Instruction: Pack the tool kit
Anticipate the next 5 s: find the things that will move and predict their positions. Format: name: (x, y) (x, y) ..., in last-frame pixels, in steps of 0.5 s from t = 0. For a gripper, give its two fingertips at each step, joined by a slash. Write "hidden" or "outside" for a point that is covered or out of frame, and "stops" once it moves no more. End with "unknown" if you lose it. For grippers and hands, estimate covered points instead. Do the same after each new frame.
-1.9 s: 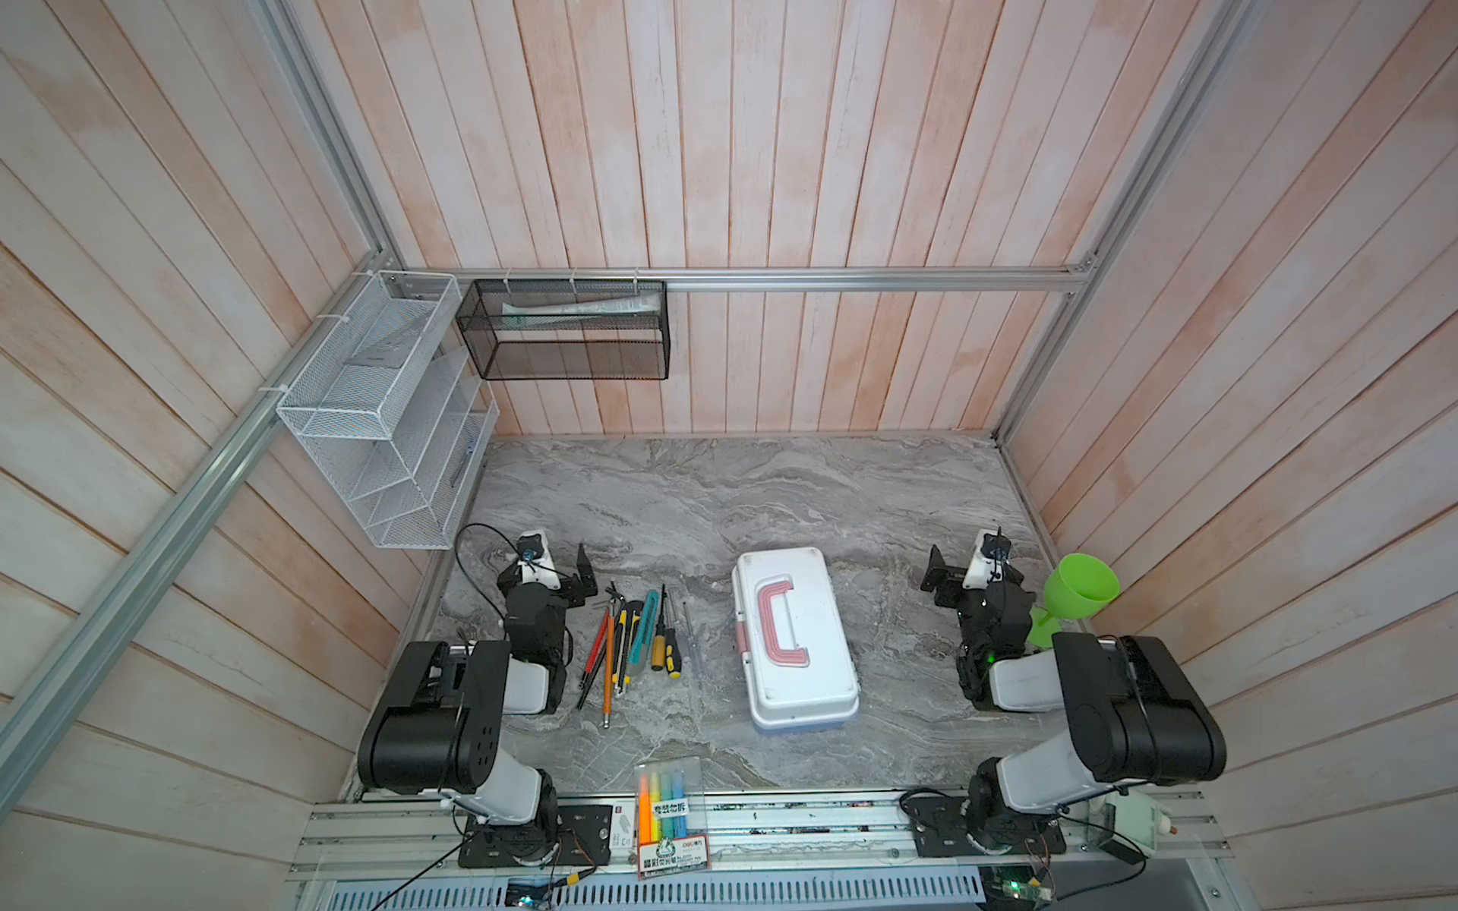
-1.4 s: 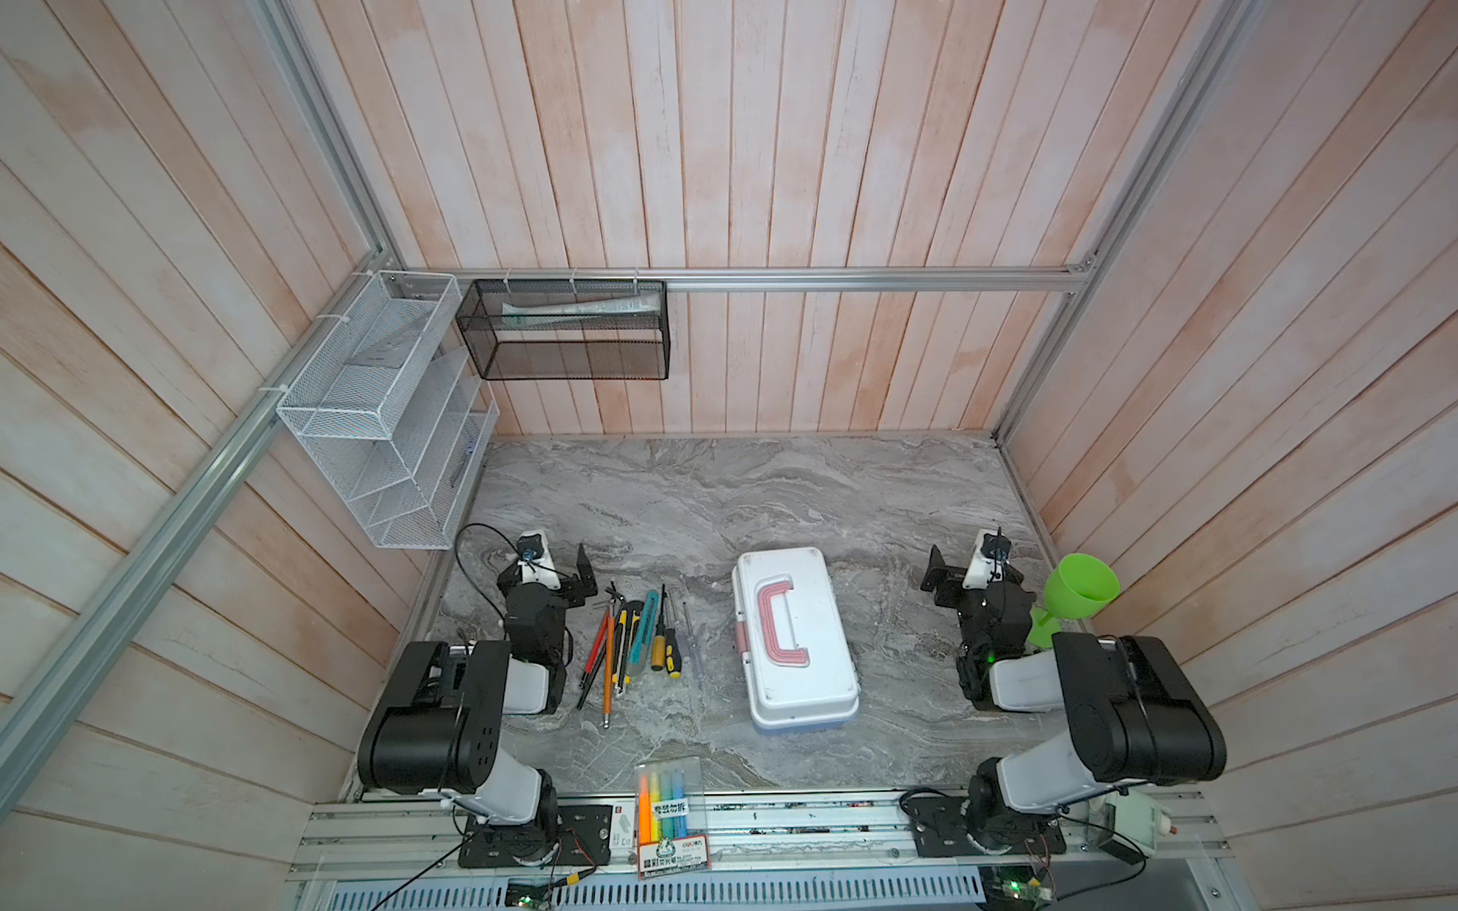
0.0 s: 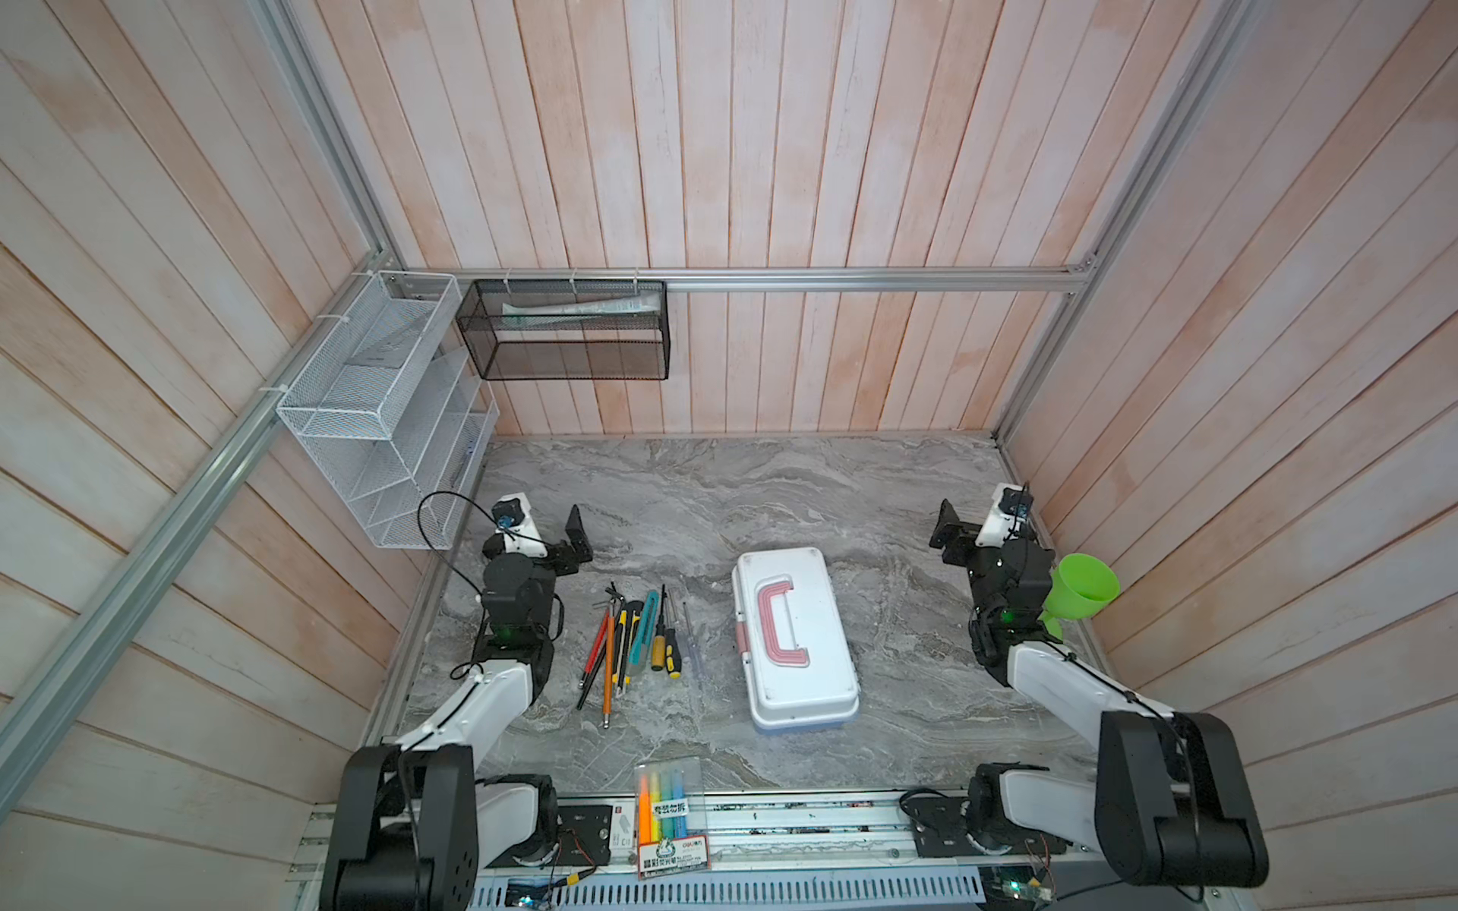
robot's left gripper: (518, 519)/(576, 509) (616, 587)/(657, 578) (672, 633)/(711, 623) (689, 648)/(731, 641) (688, 644)/(730, 637) (700, 630)/(743, 625) stops
robot's right gripper: (946, 502)/(1001, 512) (855, 504)/(897, 502) (769, 599)/(807, 596) (744, 611)/(782, 610) (734, 608)/(771, 608) (741, 606)/(770, 610) (753, 605)/(766, 610) (780, 604)/(789, 608) (811, 585)/(826, 586) (766, 609)/(799, 602) (784, 625)/(811, 620)

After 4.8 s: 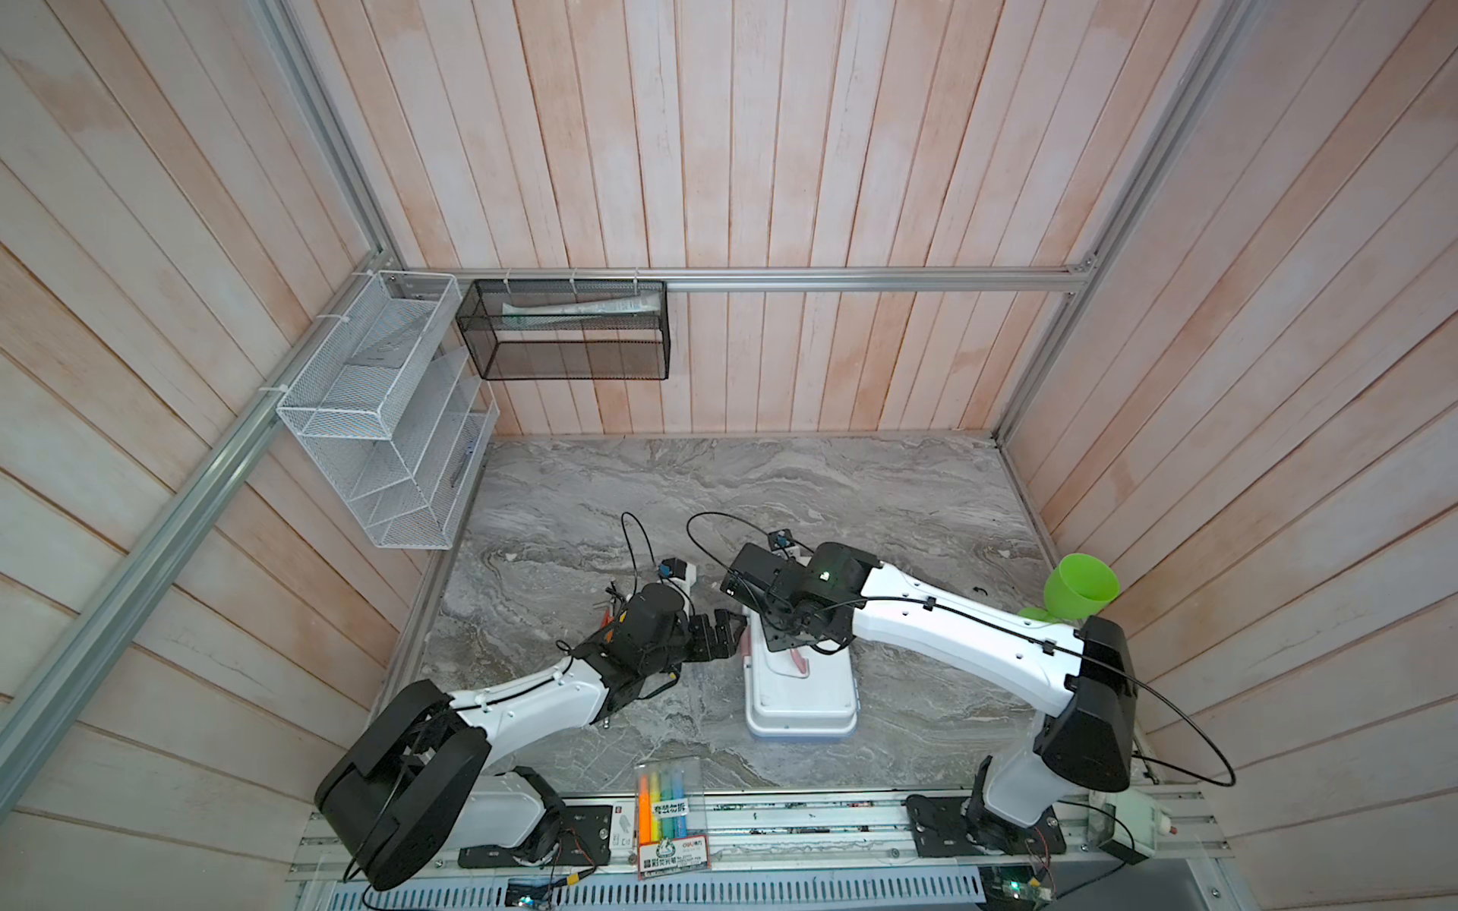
blue toolbox with white lid: (800, 647) (800, 647) (799, 648) (788, 641) (763, 622) (791, 616) (836, 607) (855, 600) (859, 599) (831, 606) (822, 606)
robot's left gripper: (701, 624)/(746, 622) (698, 626)/(743, 625) (682, 631)/(727, 629) (677, 627)/(719, 629) (675, 626)/(717, 635) (680, 610)/(725, 615) (728, 616)/(777, 623) (763, 577)/(814, 583) (779, 558)/(830, 565) (787, 543)/(842, 543) (787, 581)/(838, 571)
robot's right gripper: (779, 623)/(813, 615) (801, 626)/(820, 624) (795, 621)/(805, 620) (797, 621)/(802, 621) (767, 600)/(770, 600) (801, 580)/(803, 581) (874, 573)/(876, 574) (897, 566)/(899, 567) (912, 593)/(915, 594) (870, 590)/(872, 591) (865, 584)/(868, 584)

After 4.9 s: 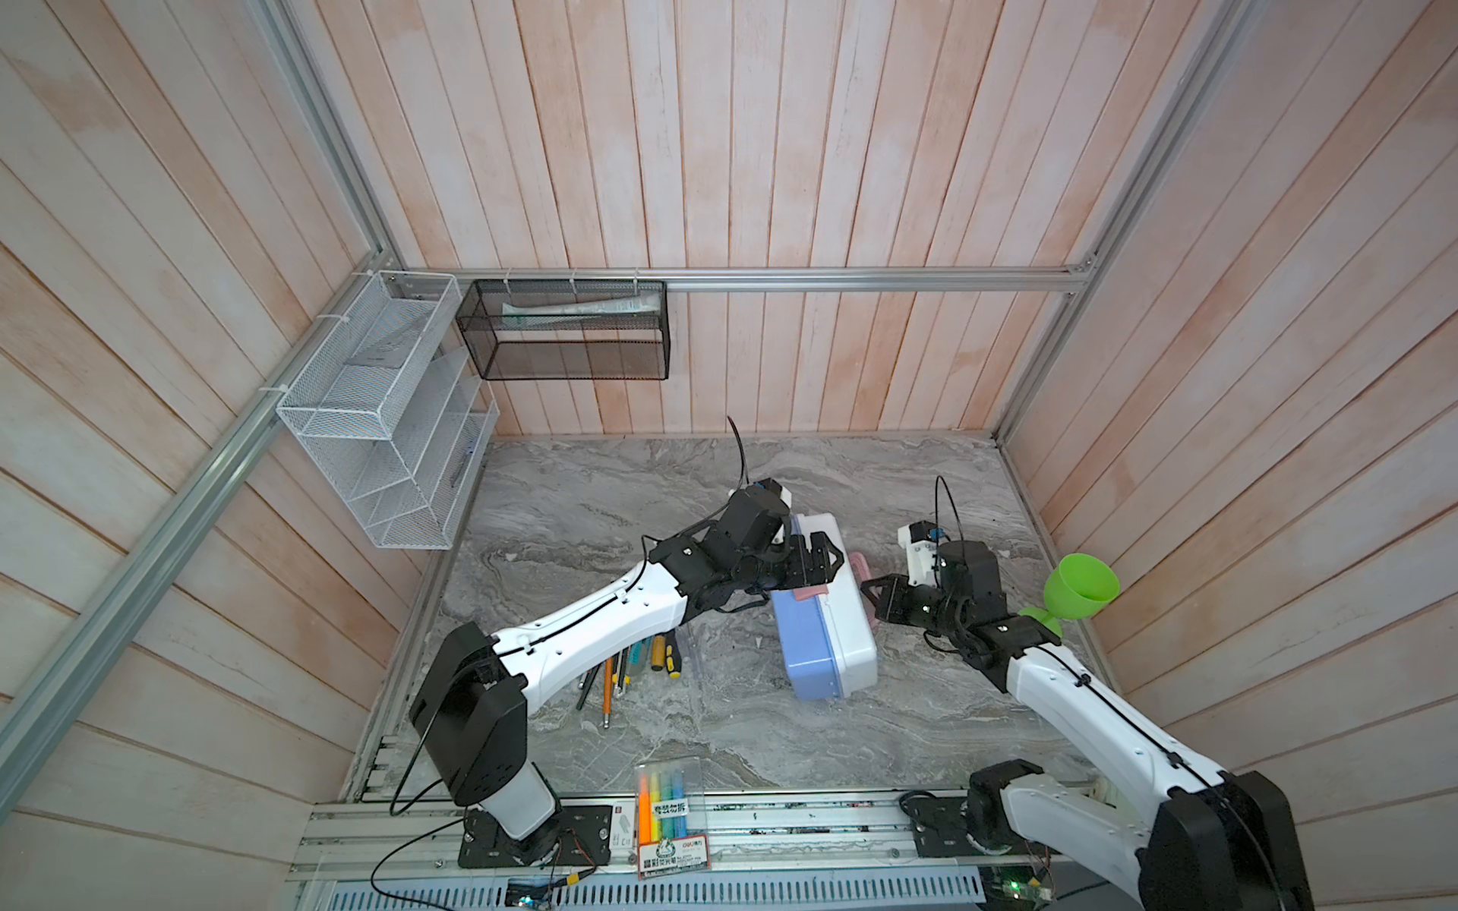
blue toolbox with white lid: (822, 606) (822, 606) (825, 606) (827, 606) (825, 606) (816, 606) (800, 609) (790, 610) (809, 612) (822, 613) (822, 613)
robot's left gripper: (791, 567)/(843, 559) (786, 590)/(836, 578) (794, 590)/(841, 578) (809, 587)/(850, 578) (812, 591)/(851, 587) (750, 583)/(798, 582) (706, 591)/(757, 588) (696, 608)/(745, 606) (691, 619)/(731, 616) (709, 621)/(749, 617) (718, 621)/(757, 617)
robot's right gripper: (865, 584)/(867, 585) (864, 584)/(867, 585) (860, 584)/(863, 584) (862, 583)/(865, 583) (860, 582)/(863, 583) (859, 582)/(862, 583) (845, 574)/(848, 574) (827, 566)/(830, 566) (847, 567)/(850, 567) stops

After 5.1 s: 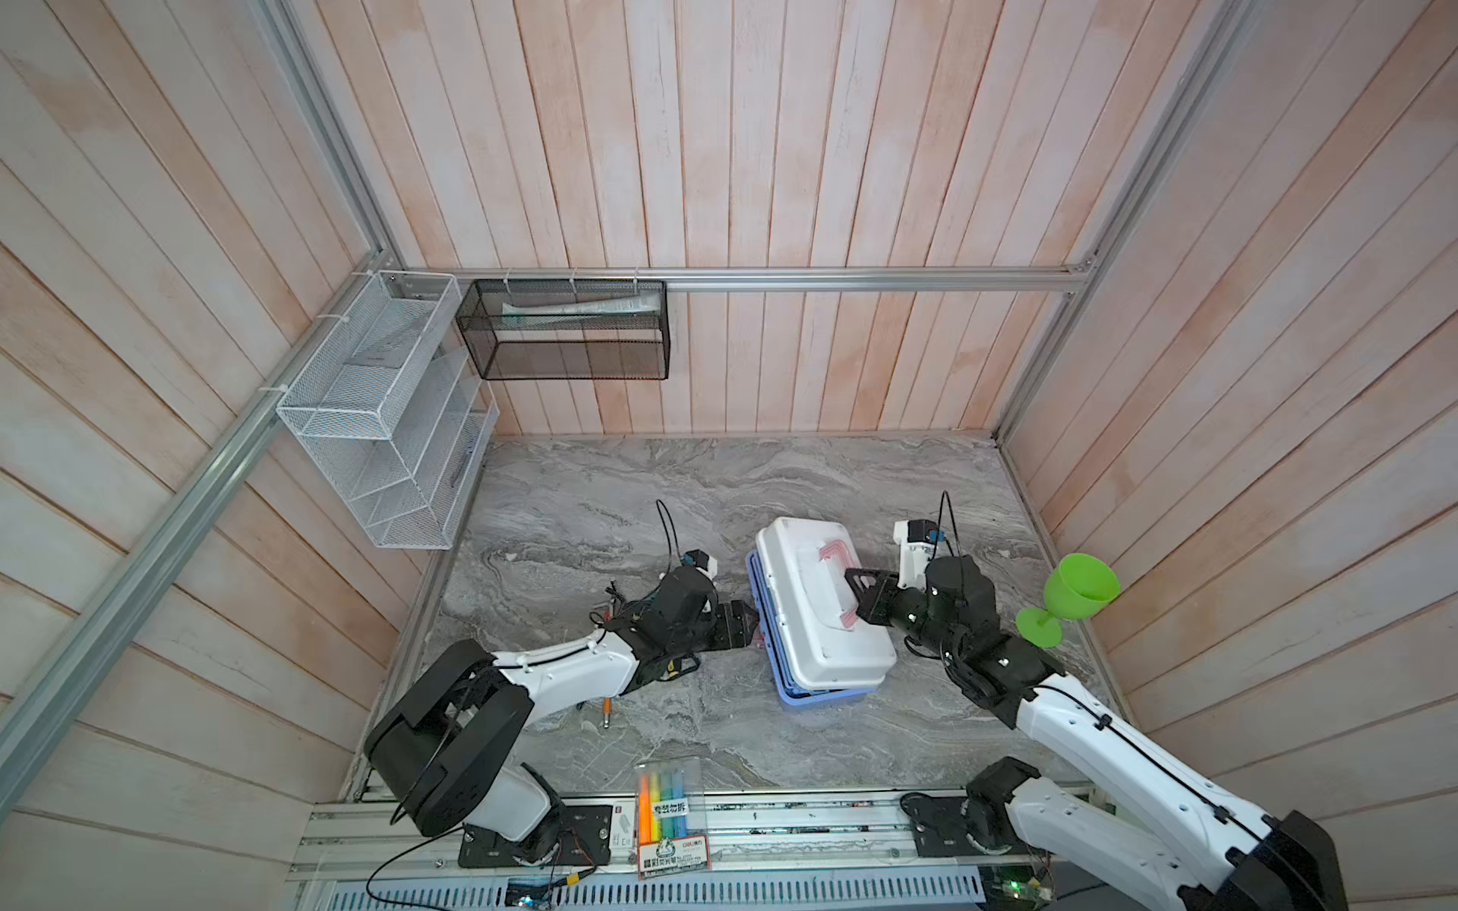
blue toolbox with white lid: (822, 613) (822, 613) (829, 608) (843, 604) (851, 602) (858, 601) (866, 606) (874, 612) stops
robot's left gripper: (720, 622)/(759, 618) (726, 625)/(764, 621) (735, 621)/(772, 616) (736, 618)/(772, 613) (735, 617)/(771, 611) (734, 617)/(770, 612) (734, 617)/(771, 612) (727, 626)/(764, 622) (699, 603)/(744, 600) (587, 589)/(641, 575) (544, 610)/(599, 590)
robot's right gripper: (849, 570)/(851, 571) (848, 570)/(851, 571) (862, 565)/(865, 566) (913, 561)/(916, 562) (930, 566)/(937, 569) (946, 574)/(955, 579) (976, 561)/(989, 568) (951, 558)/(970, 565) (913, 569)/(933, 573) (847, 537)/(868, 535) (719, 613)/(737, 606)

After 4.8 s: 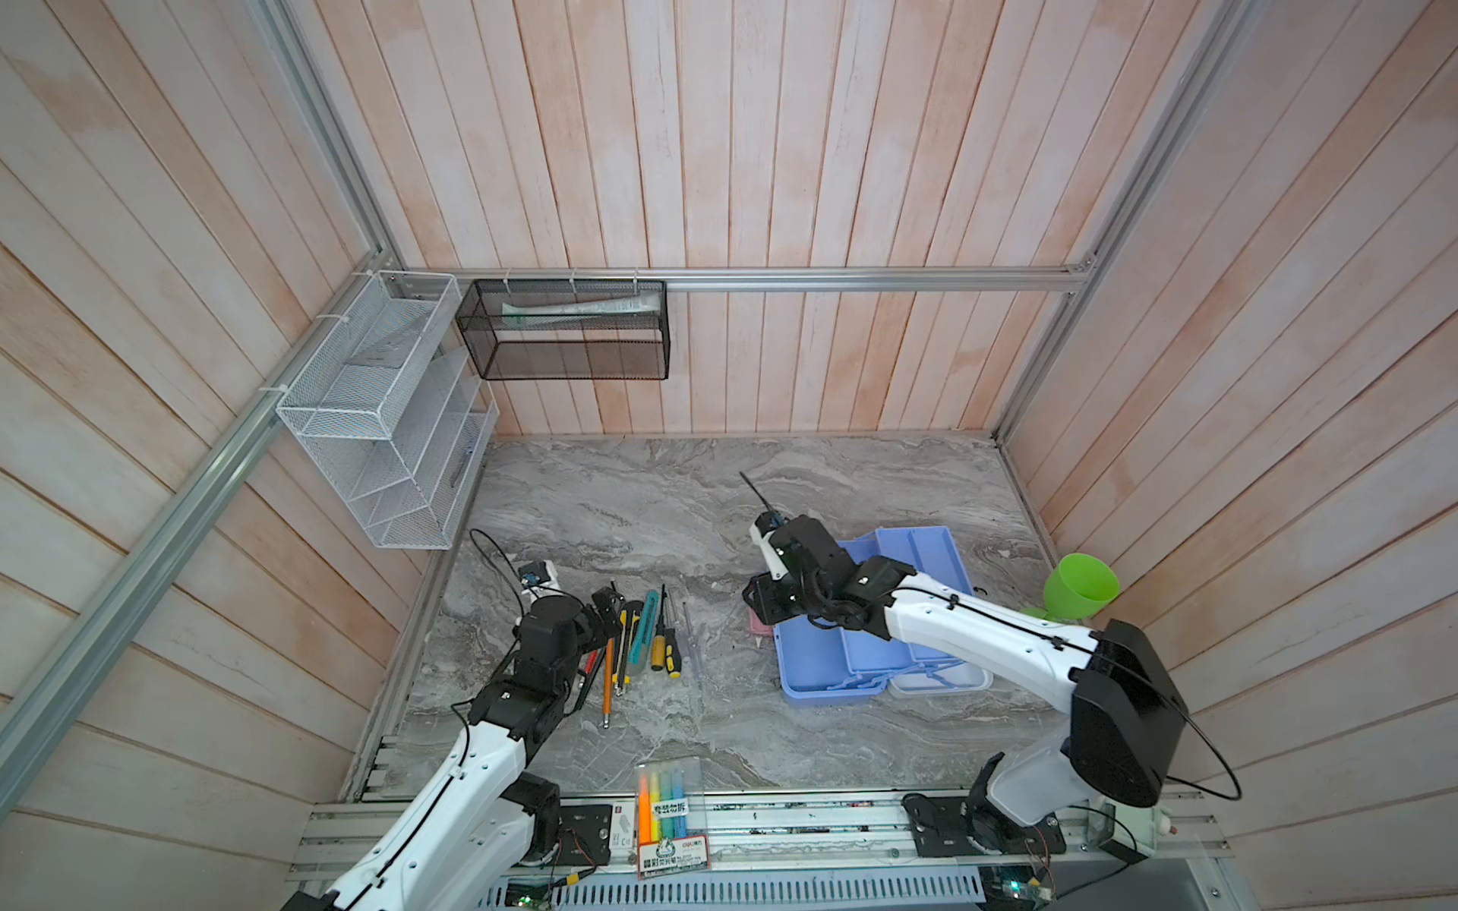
thin clear-handled screwdriver: (695, 656) (695, 656) (695, 656) (695, 656) (700, 651) (718, 630) (812, 581) (896, 575) (914, 571) hidden (916, 567)
robot's right gripper: (747, 591)/(765, 585) (677, 626)/(696, 618) (687, 644)/(701, 637) (692, 647)/(704, 640) (699, 649)/(708, 643) (714, 624)/(720, 621) (806, 547)/(813, 546) (911, 574)/(919, 574) (905, 592)/(912, 592) (891, 573)/(913, 571) (733, 602)/(751, 594)

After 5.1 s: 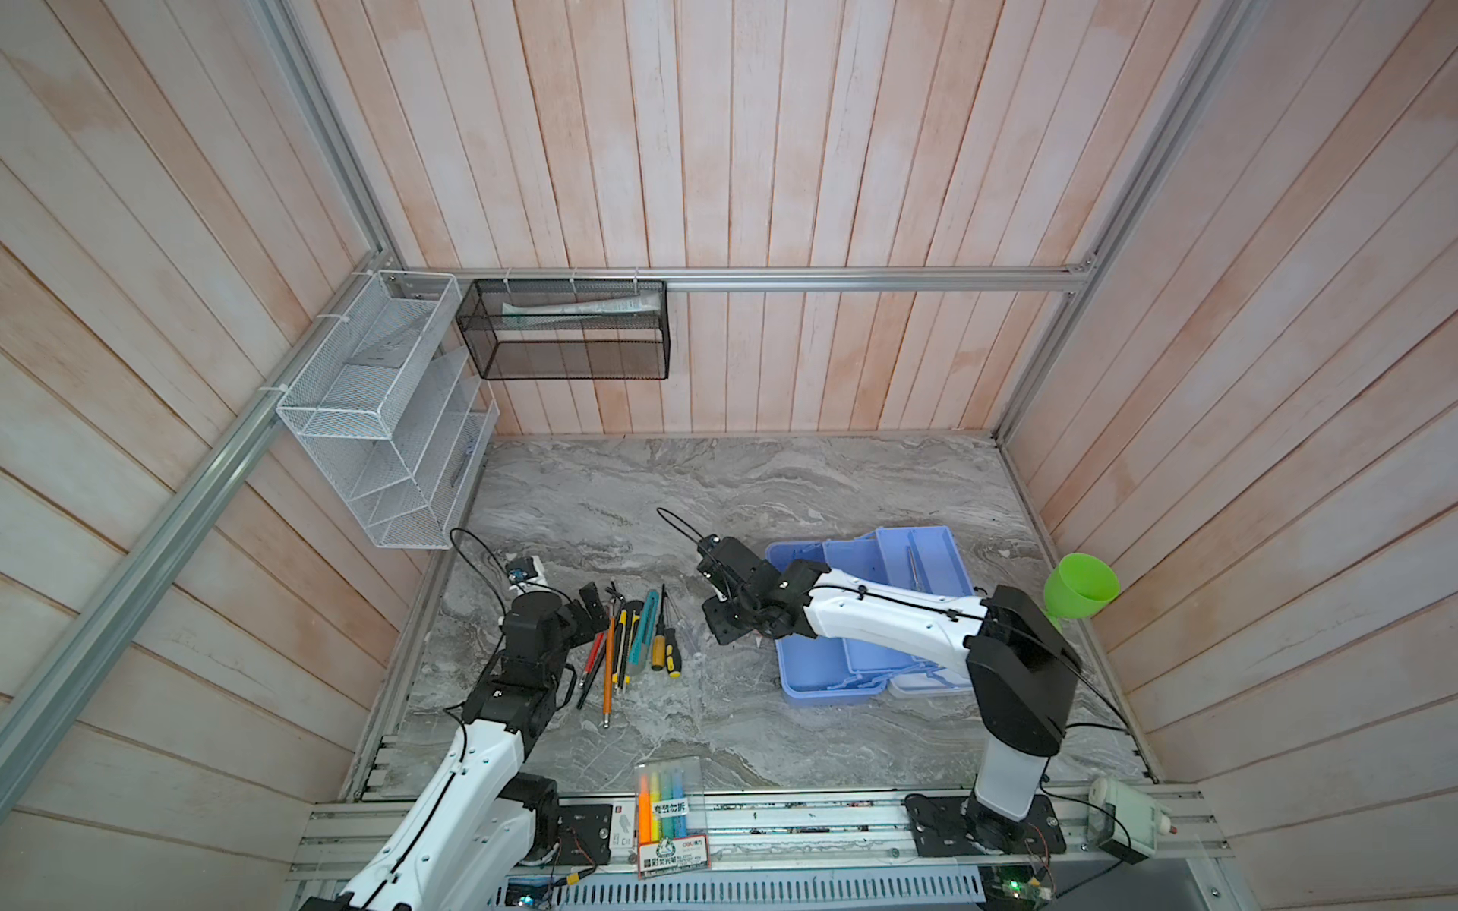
small thin tester screwdriver: (686, 622) (686, 622) (686, 622) (686, 622) (693, 613) (795, 559) (888, 557) (902, 572) hidden hidden (907, 569)
robot's right gripper: (713, 614)/(730, 605) (676, 637)/(692, 627) (677, 640)/(692, 631) (679, 636)/(689, 630) (691, 617)/(697, 613) (798, 552)/(805, 551) (897, 551)/(905, 551) (907, 581)/(914, 581) (902, 591)/(911, 591) (841, 560)/(860, 556) (691, 640)/(708, 631)

